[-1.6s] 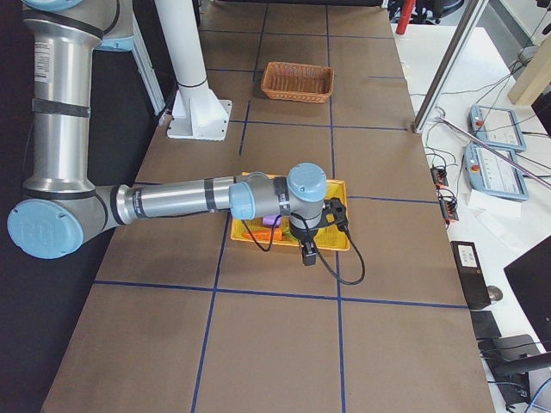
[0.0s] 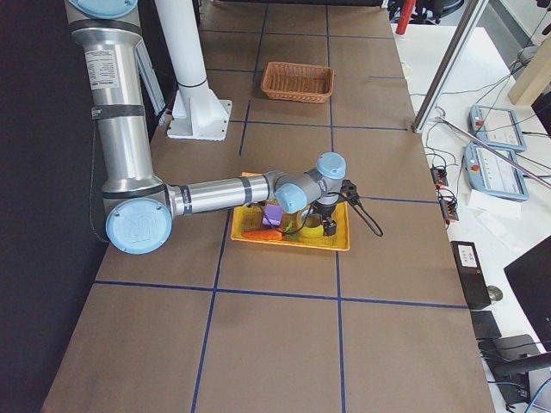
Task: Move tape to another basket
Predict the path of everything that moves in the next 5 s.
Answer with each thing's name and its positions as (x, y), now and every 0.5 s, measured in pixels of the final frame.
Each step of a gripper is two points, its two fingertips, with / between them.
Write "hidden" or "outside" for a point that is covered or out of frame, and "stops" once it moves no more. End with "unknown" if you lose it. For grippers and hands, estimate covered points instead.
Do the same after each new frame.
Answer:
yellow tape roll: (313, 222) (313, 222) (313, 222) (313, 222) (318, 206) (324, 188) (329, 170) (318, 141) (305, 117) (291, 100) (277, 84)
robot's left gripper: outside/(295, 2) outside/(295, 2) outside/(295, 2) outside/(295, 2) outside/(295, 2) outside outside/(315, 1) (321, 14)/(316, 18) (316, 32)/(313, 32) (304, 42)/(303, 38) (289, 42)/(288, 33)
robot's right gripper: (315, 215)/(324, 235) (311, 220)/(321, 240) (314, 225)/(320, 235) (317, 229)/(319, 233) (321, 225)/(323, 230) (325, 204)/(326, 209) (328, 177)/(329, 181) (318, 147)/(318, 151) (308, 122)/(308, 126) (296, 100)/(296, 105) (281, 86)/(281, 91)

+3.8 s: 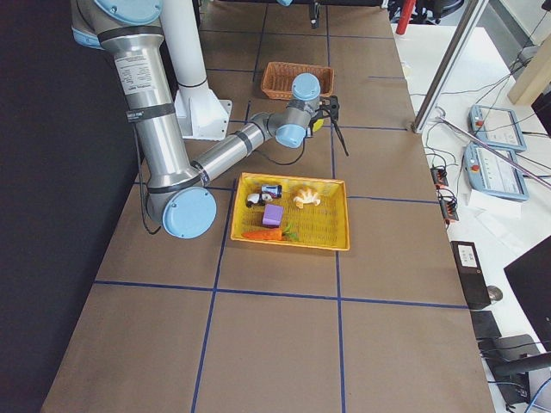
yellow tape roll: (310, 122) (296, 106) (282, 89) (268, 73) (260, 60) (254, 52) (252, 50) stops
robot's left gripper: (318, 26)/(315, 28) (309, 40)/(308, 37) (293, 42)/(292, 35) (285, 39)/(285, 24) (279, 32)/(283, 11) (264, 39)/(269, 17) (259, 42)/(264, 20) (255, 43)/(261, 21) (249, 48)/(256, 26) stops
robot's right gripper: (311, 130)/(311, 135) (300, 107)/(300, 112) (286, 89)/(287, 94) (271, 82)/(272, 87) (264, 72)/(264, 77) (258, 62)/(259, 66) (256, 58)/(257, 63) stops

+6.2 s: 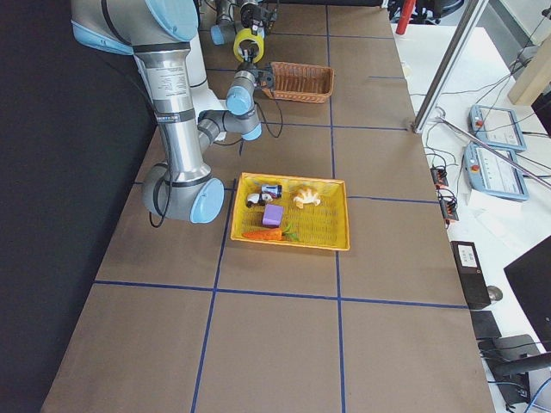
yellow tape roll: (249, 46) (248, 43) (248, 40) (250, 39) (261, 47) (273, 53) (283, 59) (286, 66) (289, 73) (291, 78) (292, 81)
robot's left gripper: (252, 41)/(254, 36) (252, 39)/(254, 35) (252, 34)/(253, 29) (254, 32)/(256, 27) (264, 37)/(265, 32) (271, 56)/(271, 53) (287, 60)/(287, 59) (292, 69)/(292, 69) (293, 78)/(293, 79) (291, 86)/(291, 88) (293, 76)/(289, 85)
robot's right gripper: (253, 53)/(254, 58) (252, 44)/(256, 66) (252, 46)/(256, 68) (250, 50)/(254, 72) (260, 63)/(262, 86) (288, 82)/(287, 106) (300, 112)/(300, 134) (304, 137)/(307, 158) (311, 159)/(319, 179) (308, 181)/(320, 202) (306, 188)/(319, 209)

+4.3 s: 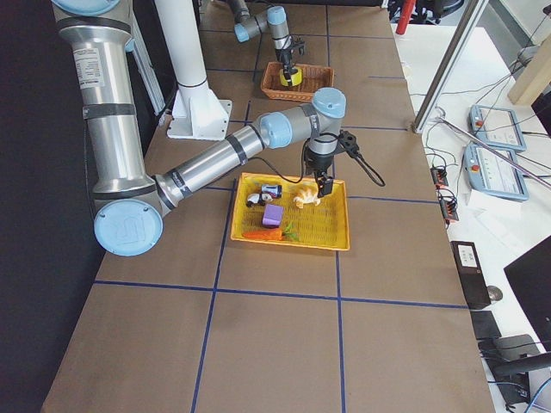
robot's left gripper: (291, 83)/(291, 85) (291, 84)/(290, 88) (298, 65)/(292, 75) (309, 34)/(303, 42) (309, 1)/(304, 9) outside outside stops
robot's right gripper: (309, 173)/(320, 194) (307, 184)/(319, 206) (303, 199)/(317, 222) (285, 236)/(299, 262) (275, 256)/(282, 286) stops

